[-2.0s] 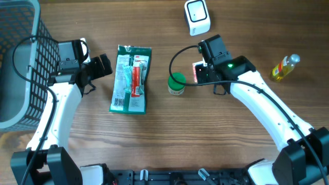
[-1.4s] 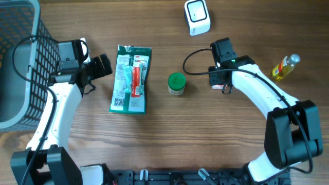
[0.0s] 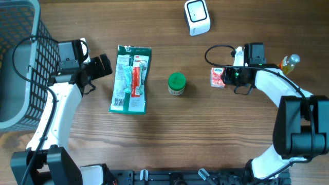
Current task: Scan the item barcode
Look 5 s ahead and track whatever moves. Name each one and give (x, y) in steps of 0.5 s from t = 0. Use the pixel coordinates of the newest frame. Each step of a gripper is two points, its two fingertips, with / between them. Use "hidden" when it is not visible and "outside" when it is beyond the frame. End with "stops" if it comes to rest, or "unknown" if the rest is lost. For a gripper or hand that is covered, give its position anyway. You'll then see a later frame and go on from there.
small pink and white box: (218, 78) (220, 77) (231, 77) (229, 81) (229, 82) (228, 83) (227, 84) (226, 83) (226, 83) (223, 83) (215, 81)
robot's right gripper: (221, 76)/(225, 77) (225, 75)/(225, 75) (230, 74)/(230, 74) (227, 83)/(229, 83) (220, 83)/(229, 80) (220, 81)/(237, 80) (221, 83)/(232, 83) (221, 78)/(232, 78) (234, 69)/(235, 69) (232, 85)/(232, 85) (227, 84)/(227, 84)

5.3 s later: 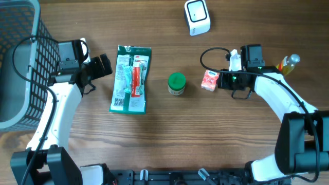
small pink and white box: (210, 81) (209, 81) (209, 80) (212, 77) (213, 78) (213, 84) (214, 89) hidden hidden hidden hidden
robot's right gripper: (217, 81)/(217, 81) (213, 81)/(219, 83) (213, 81)/(217, 83) (214, 81)/(214, 81) (219, 77)/(219, 77) (220, 84)/(220, 84) (222, 87)/(222, 87) (236, 87)/(236, 87) (229, 22)/(230, 22) (205, 7)/(205, 7) (202, 2)/(202, 2)

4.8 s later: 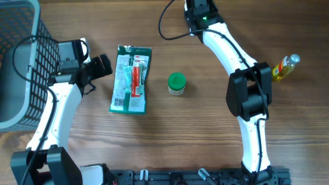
small pink and white box: hidden hidden hidden (234, 77) (241, 80) (247, 81) (261, 82) stops
jar with green lid: (176, 84) (176, 84) (176, 84) (176, 84) (176, 84) (176, 84) (176, 84) (176, 84) (176, 84) (190, 88) (206, 84)
robot's right gripper: (203, 3)/(203, 3) (200, 8)/(200, 8) (216, 14)/(216, 14) (236, 75)/(236, 75) (226, 75)/(233, 76) (233, 81)/(240, 81) (225, 79)/(231, 80) (164, 72)/(188, 74) (168, 80)/(187, 85) (184, 88)/(201, 86) (197, 83)/(215, 81)

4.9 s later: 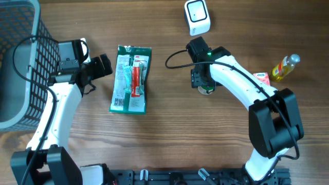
jar with green lid: (207, 84) (205, 84) (205, 83) (205, 83) (205, 83) (205, 83) (206, 83) (205, 84) (202, 86) (200, 88) (197, 93)
robot's right gripper: (198, 83)/(216, 81) (193, 85)/(217, 82) (195, 84)/(218, 83) (196, 84)/(214, 83) (197, 84)/(213, 82) (196, 83)/(214, 82) (196, 88)/(214, 86) (196, 87)/(214, 85) (196, 86)/(214, 85) (198, 87)/(213, 86) (183, 93)/(196, 99)

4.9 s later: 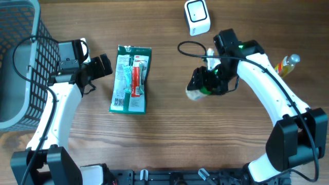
jar with green lid: (198, 90) (195, 98) (202, 71) (202, 22) (197, 12) (193, 8) (194, 7) hidden (226, 88) (227, 88) (231, 88)
robot's right gripper: (189, 89)/(203, 93) (182, 99)/(194, 112) (195, 73)/(211, 76) (194, 24)/(211, 22) (188, 0)/outside outside outside (218, 39)/(237, 40) (217, 89)/(233, 91) (215, 80)/(239, 82) (214, 80)/(214, 80)

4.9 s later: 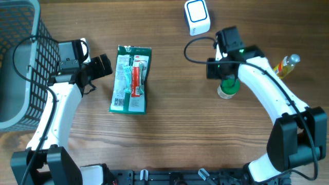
jar with green lid: (228, 88) (244, 89) (257, 90) (257, 90) (257, 90) (257, 90) (257, 90) hidden hidden (257, 90) (257, 90)
red stick packet: (136, 79) (136, 79) (136, 79) (136, 79) (135, 79) (140, 80) (176, 86) (198, 89) (194, 89) (190, 88) (192, 93)
robot's right gripper: (213, 73)/(213, 73) (245, 86)/(246, 86) (164, 73)/(169, 73) (130, 87)/(140, 85) (131, 89)/(137, 88) (138, 90)/(138, 90) (180, 92)/(180, 92) (204, 96)/(205, 96) (184, 98)/(186, 99) (192, 66)/(193, 66) (208, 95)/(211, 96)

